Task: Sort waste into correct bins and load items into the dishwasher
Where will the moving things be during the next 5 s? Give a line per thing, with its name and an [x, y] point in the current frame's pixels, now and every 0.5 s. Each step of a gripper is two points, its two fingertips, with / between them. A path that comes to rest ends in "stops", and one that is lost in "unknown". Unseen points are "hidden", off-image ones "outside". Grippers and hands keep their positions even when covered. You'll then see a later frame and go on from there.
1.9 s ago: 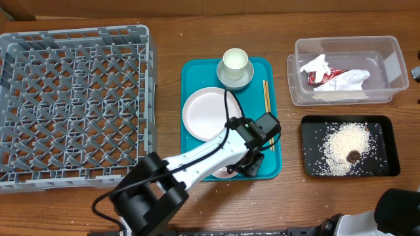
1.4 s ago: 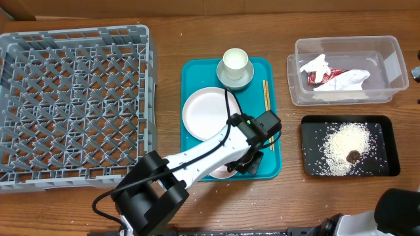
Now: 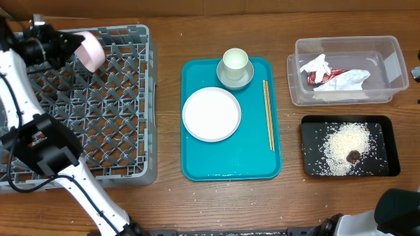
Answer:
pink bowl: [89, 51] [86, 60] [70, 84] [70, 83] [70, 83] [70, 83] [71, 84] [73, 89] stops
robot's left gripper: [84, 38]/[84, 38] [77, 49]/[77, 49] [49, 98]/[47, 70] [40, 80]/[40, 80] [67, 63]/[67, 63] [61, 77]/[61, 77] [60, 70]/[60, 70] [70, 84]/[70, 84] [69, 57]/[70, 57] [176, 76]/[198, 72] [230, 120]/[244, 125]

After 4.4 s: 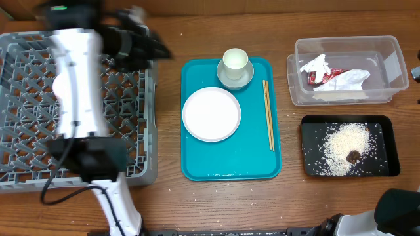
pale pink plate: [211, 114] [214, 117] [215, 119] [192, 94] [140, 51] [106, 42] [105, 54] [109, 56] [110, 57] [104, 62] hidden
robot's left gripper: [155, 66]/[175, 57] [224, 113]/[241, 118] [239, 136]/[239, 136] [238, 101]/[238, 101] [120, 26]/[120, 26] [115, 44]/[116, 44] [119, 53]/[119, 53] [122, 54]/[122, 54] [120, 53]/[120, 53] [84, 57]/[98, 47] [76, 31]/[95, 23]

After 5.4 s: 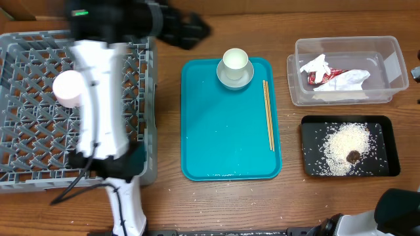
white cup: [235, 63] [235, 63] [235, 63] [235, 63] [234, 58] [186, 23] [113, 53] [52, 90] [62, 106] [60, 111] [59, 116]
robot's left gripper: [189, 20]/[215, 31] [235, 44]/[255, 56] [241, 59]/[253, 67] [245, 72]/[246, 73] [243, 60]/[243, 60] [185, 22]/[186, 22] [81, 65]/[81, 65] [43, 80]/[43, 80] [53, 96]/[53, 96] [53, 96]/[53, 96] [53, 115]/[48, 107]

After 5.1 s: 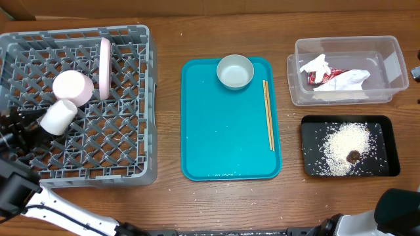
white cup: [58, 117] [59, 120] [61, 125] [61, 125] [60, 127] [58, 130] [57, 131] hidden [56, 131] [52, 130] [49, 129]
robot's left gripper: [54, 123]/[47, 110] [46, 133]/[44, 118] [38, 104]/[38, 104] [65, 104]/[65, 104] [57, 115]/[57, 115] [40, 139]/[40, 139] [56, 85]/[57, 84] [172, 103]/[172, 103] [169, 133]/[169, 133] [156, 148]/[156, 148] [144, 148]/[144, 148]

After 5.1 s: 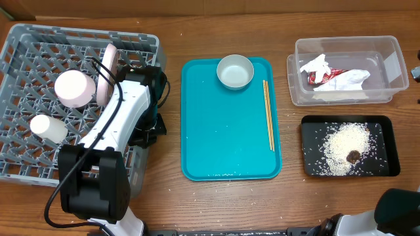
pale pink plate: [107, 75] [107, 77] [107, 77] [107, 76] [106, 74] [106, 73] [106, 73] [104, 70] stops
robot's left gripper: [144, 147]/[144, 147] [165, 101]/[165, 101] [171, 56]/[171, 56] [164, 64]/[164, 64] [157, 60]/[157, 60] [155, 36]/[155, 36] [160, 49]/[160, 49] [155, 53]/[156, 53] [160, 46]/[165, 47] [221, 51]/[233, 57] [246, 75]/[257, 84]

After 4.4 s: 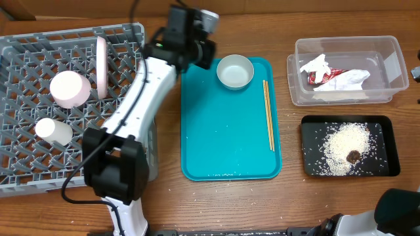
grey bowl: [235, 73] hidden [231, 79] [229, 79] hidden [55, 92] [50, 81] [39, 69] [31, 66] [30, 76] [31, 87]
robot's left gripper: [207, 47]/[217, 51] [248, 70]/[260, 80] [244, 84]/[252, 91] [244, 93]/[244, 93] [230, 52]/[231, 52] [77, 45]/[77, 45] [48, 77]/[48, 77] [30, 53]/[30, 53] [28, 54]/[28, 54] [11, 65]/[10, 62] [12, 52]/[12, 52]

